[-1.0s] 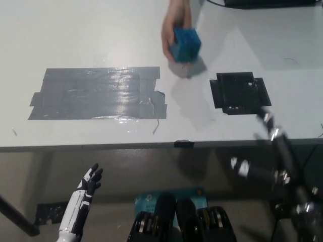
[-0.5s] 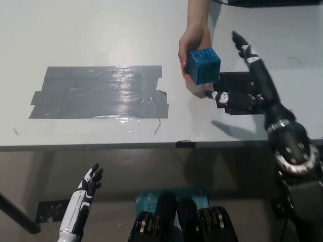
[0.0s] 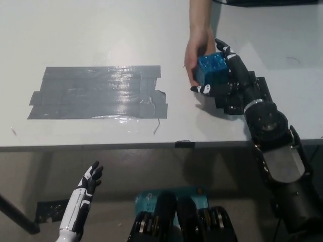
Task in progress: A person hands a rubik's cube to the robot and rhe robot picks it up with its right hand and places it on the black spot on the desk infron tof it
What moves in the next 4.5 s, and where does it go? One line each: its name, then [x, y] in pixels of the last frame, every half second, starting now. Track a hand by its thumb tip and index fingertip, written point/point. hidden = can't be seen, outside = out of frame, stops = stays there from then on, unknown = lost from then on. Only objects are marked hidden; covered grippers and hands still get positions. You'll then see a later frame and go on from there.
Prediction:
blue cube: [211, 71] [215, 71] [217, 74] [224, 67] [246, 55] [254, 74] [245, 90] [251, 94] [251, 94] [246, 94]
human hand: [194, 85]/[207, 94] [196, 77]/[212, 100] [191, 67]/[203, 95] [192, 67]/[195, 89] outside outside outside outside outside outside
left robot hand: [102, 167]/[97, 162] [102, 167]/[97, 162] [102, 167]/[97, 162] [101, 166]/[97, 161] [101, 166]/[96, 161] [100, 165]/[95, 160] [98, 164]/[93, 159] [95, 163]/[90, 157] [96, 162]/[91, 157] [100, 170]/[96, 164]
right robot hand: [191, 89]/[216, 40] [187, 81]/[218, 35] [191, 71]/[219, 43] [199, 57]/[231, 30] [223, 42]/[256, 15] [237, 62]/[263, 36] [231, 59]/[267, 34] [236, 9]/[298, 0] [238, 61]/[306, 0] [220, 183]/[252, 136]

